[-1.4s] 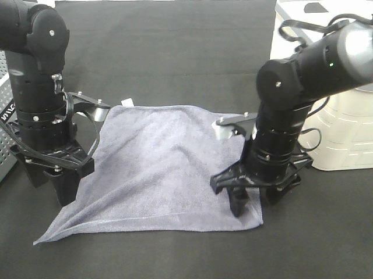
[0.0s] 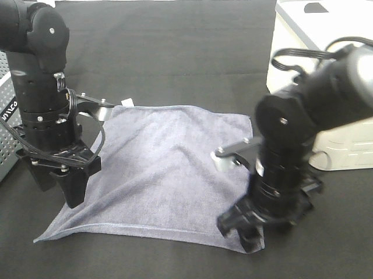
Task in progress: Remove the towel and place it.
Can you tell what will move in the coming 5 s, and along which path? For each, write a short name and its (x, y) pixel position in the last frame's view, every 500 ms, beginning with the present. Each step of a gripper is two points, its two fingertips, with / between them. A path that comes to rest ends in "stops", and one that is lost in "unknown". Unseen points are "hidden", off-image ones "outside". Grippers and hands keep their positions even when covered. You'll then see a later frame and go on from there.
left gripper: (47, 189)/(76, 206) (50, 190)/(79, 205) (52, 190)/(81, 205) (52, 190)/(81, 205) (54, 191)/(84, 205) (58, 192)/(88, 206) (47, 167)/(87, 177) (19, 132)/(69, 140) outside outside outside
right gripper: (249, 249)/(283, 234) (245, 238)/(280, 222) (244, 232)/(280, 216) (253, 258)/(288, 241) (255, 262)/(291, 245) (246, 243)/(285, 229) (260, 211)/(303, 195) (276, 152)/(328, 137) outside outside outside

